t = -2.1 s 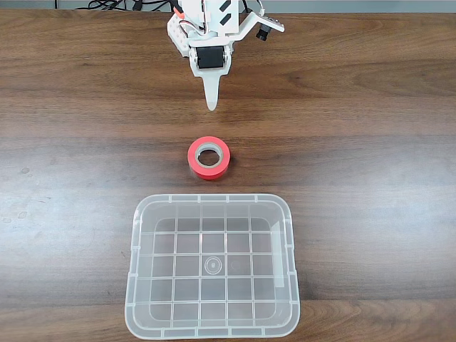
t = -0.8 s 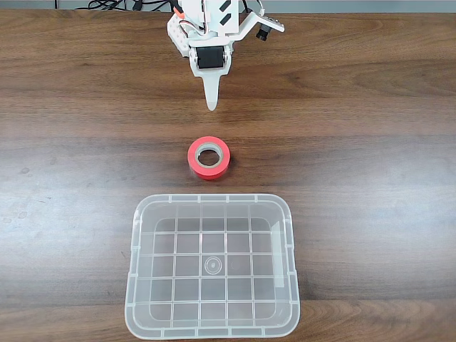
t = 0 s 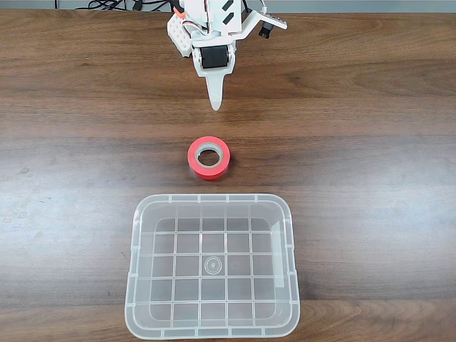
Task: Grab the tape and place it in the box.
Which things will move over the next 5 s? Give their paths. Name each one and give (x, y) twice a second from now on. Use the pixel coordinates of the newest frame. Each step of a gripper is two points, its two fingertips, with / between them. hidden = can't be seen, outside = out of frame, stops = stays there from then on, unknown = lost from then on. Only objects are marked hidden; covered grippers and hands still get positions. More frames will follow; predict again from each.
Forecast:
red tape roll: (209, 157) (209, 157) (209, 157) (209, 157) (209, 157) (209, 157) (208, 157) (207, 156) (204, 147) (204, 132) (206, 137)
gripper: (217, 116)/(217, 116) (206, 121)/(206, 121) (205, 105)/(205, 105) (213, 147)/(213, 147) (214, 162)/(214, 162) (206, 159)/(207, 147) (201, 150)/(202, 135) (206, 156)/(206, 152) (205, 153)/(205, 148) (204, 128)/(204, 124) (204, 130)/(204, 126)

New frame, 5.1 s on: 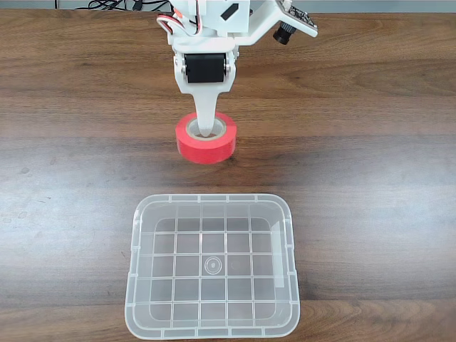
red tape roll: (206, 138) (208, 190) (210, 227) (212, 265) (219, 265) stops
gripper: (206, 139)/(206, 136) (223, 229)/(223, 224) (226, 262)/(225, 256) (226, 260)/(223, 244) (216, 246)/(215, 236) (206, 196)/(206, 196) (205, 108)/(205, 108) (206, 108)/(206, 108) (208, 123)/(208, 123) stops

